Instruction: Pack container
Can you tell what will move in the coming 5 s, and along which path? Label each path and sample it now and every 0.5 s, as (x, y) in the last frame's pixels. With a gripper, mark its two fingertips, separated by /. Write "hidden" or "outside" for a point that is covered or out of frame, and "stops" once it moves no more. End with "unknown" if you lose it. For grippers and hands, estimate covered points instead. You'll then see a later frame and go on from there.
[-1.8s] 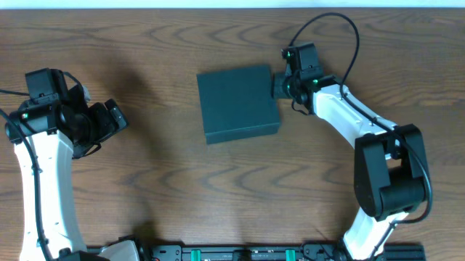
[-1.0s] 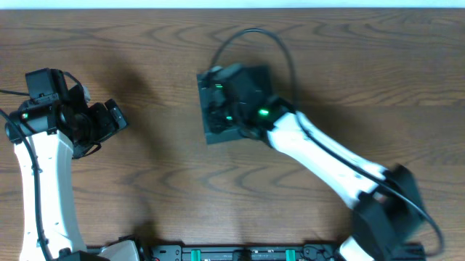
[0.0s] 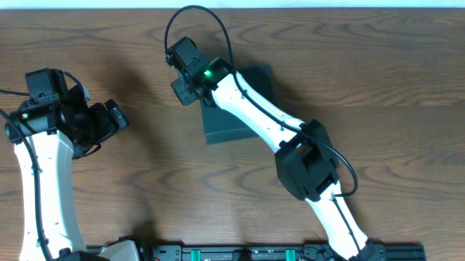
dark green box: (238, 104) (238, 104) (238, 104) (241, 103) (244, 103) (248, 102) (248, 102) (248, 102) (248, 101) stops
robot's right gripper: (187, 87)/(187, 87) (200, 79)/(200, 79) (192, 85)/(192, 85) (195, 86)/(195, 86) (206, 80)/(206, 80) (208, 69)/(208, 69) (255, 80)/(255, 80) (261, 135)/(261, 135) (248, 137)/(248, 137) (249, 134)/(249, 134) (324, 94)/(324, 94)

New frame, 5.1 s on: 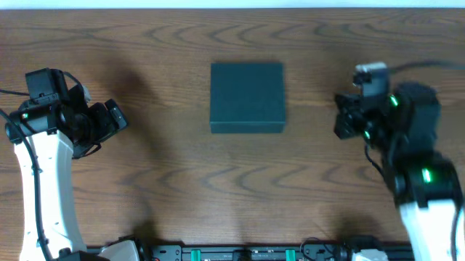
robot's left gripper: (94, 139)/(125, 120) (94, 139)/(125, 120) (94, 139)/(125, 120) (94, 139)/(125, 120) (94, 139)/(125, 120) (94, 139)/(125, 120) (93, 140)/(125, 121) (91, 88)/(142, 97) (93, 122)/(141, 125) (101, 135)/(144, 136) (110, 144)/(149, 145)
robot's right gripper: (335, 94)/(335, 94) (344, 125)/(378, 118) (341, 129)/(384, 127) (340, 137)/(381, 139) (329, 143)/(369, 141) stops

